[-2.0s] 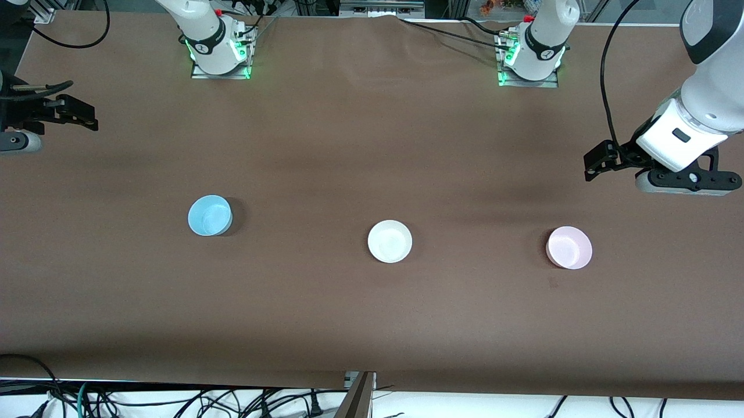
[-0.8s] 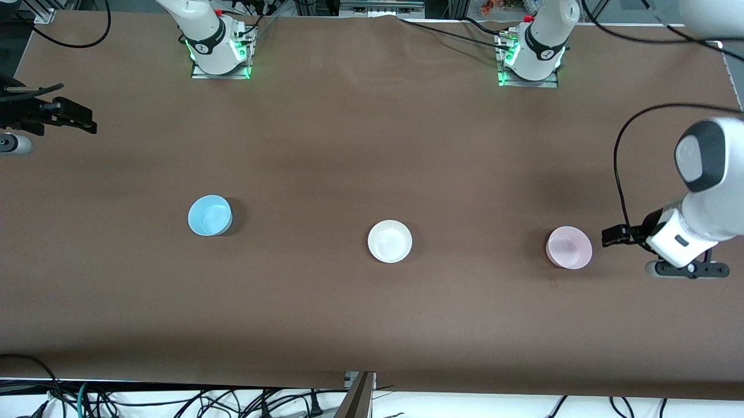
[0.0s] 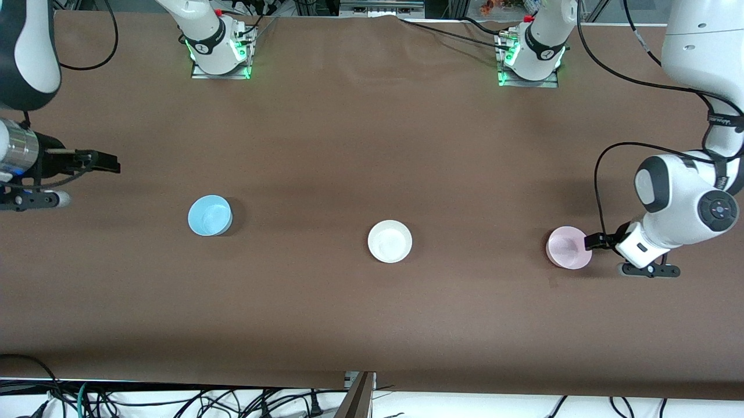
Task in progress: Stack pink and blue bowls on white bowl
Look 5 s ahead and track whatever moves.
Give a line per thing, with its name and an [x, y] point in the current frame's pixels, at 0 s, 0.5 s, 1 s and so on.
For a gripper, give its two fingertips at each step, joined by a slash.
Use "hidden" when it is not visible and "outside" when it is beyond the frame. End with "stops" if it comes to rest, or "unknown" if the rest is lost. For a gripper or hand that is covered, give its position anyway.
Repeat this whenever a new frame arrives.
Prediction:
pink bowl: [570, 247] [570, 247] [570, 247] [570, 247] [570, 247] [569, 245] [566, 238] [547, 240] [496, 239] [445, 231] [413, 225]
blue bowl: [210, 216] [210, 216] [210, 216] [210, 216] [210, 216] [210, 216] [210, 216] [210, 216] [209, 220] [208, 222] [226, 219]
robot's left gripper: [586, 248]/[619, 249] [577, 244]/[608, 245] [575, 241]/[598, 242] [577, 242]/[591, 243] [578, 242]/[592, 243] [581, 241]/[588, 242] [583, 241]/[584, 241] [570, 244]/[571, 244] [514, 238]/[515, 237] [459, 225]/[460, 224] [428, 217]/[429, 217]
robot's right gripper: [74, 171]/[116, 169] [99, 196]/[137, 194] [130, 218]/[164, 216] [151, 223]/[181, 222] [164, 225]/[192, 224] [171, 222]/[198, 222] [178, 222]/[196, 221] [187, 220]/[195, 220] [191, 220]/[192, 220] [186, 222]/[186, 222] [206, 221]/[207, 221]

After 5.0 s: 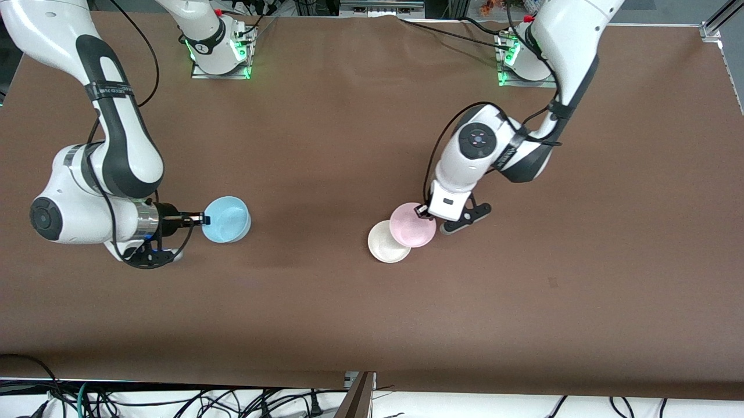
pink bowl: [413, 225] [396, 233] [392, 236] stops
blue bowl: [226, 219] [248, 218] [268, 220] [290, 223] [313, 227] [327, 232] [351, 236] [370, 234] [385, 232] stops
robot's left gripper: [428, 217]/[429, 217] [410, 225]/[411, 225] [404, 224]/[405, 223] [404, 228]/[405, 227] [404, 230]/[404, 229] [400, 233]/[407, 228] [399, 243]/[420, 227] [427, 243]/[453, 225] [485, 230]/[519, 215] [550, 216]/[590, 205] [597, 212]/[641, 207]
robot's right gripper: [206, 221]/[207, 221] [229, 217]/[229, 217] [239, 216]/[240, 217] [271, 218]/[271, 219] [294, 220]/[295, 220] [308, 223]/[309, 224] [334, 226]/[334, 227] [350, 226]/[350, 226] [371, 222]/[372, 222] stops

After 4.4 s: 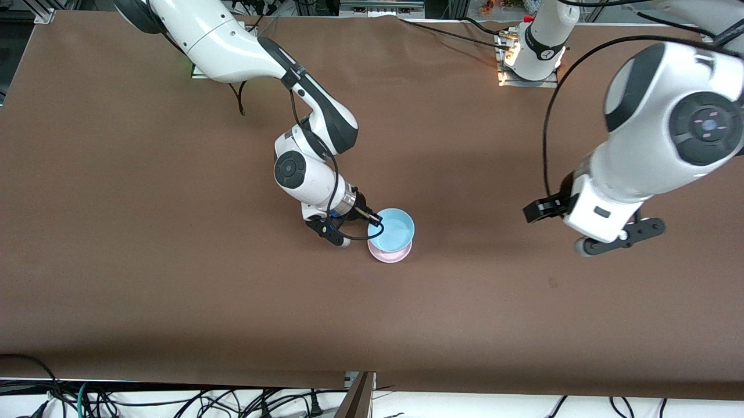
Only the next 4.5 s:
robot's left gripper: [531, 217]/[569, 205] [591, 217]/[634, 210] [603, 209]/[647, 206] [602, 207]/[646, 204] [601, 202]/[645, 199] [594, 190]/[638, 188] [597, 173]/[640, 172] [601, 169]/[646, 168] [596, 169]/[641, 168] [592, 168]/[637, 168]
robot's right gripper: [375, 220]/[376, 221] [374, 224]/[374, 224] [373, 226]/[373, 226] [373, 227]/[374, 228] [361, 224]/[377, 233] [281, 222]/[315, 230] [161, 215]/[200, 210] [60, 170]/[110, 167] [53, 136]/[103, 134] [50, 131]/[101, 130]

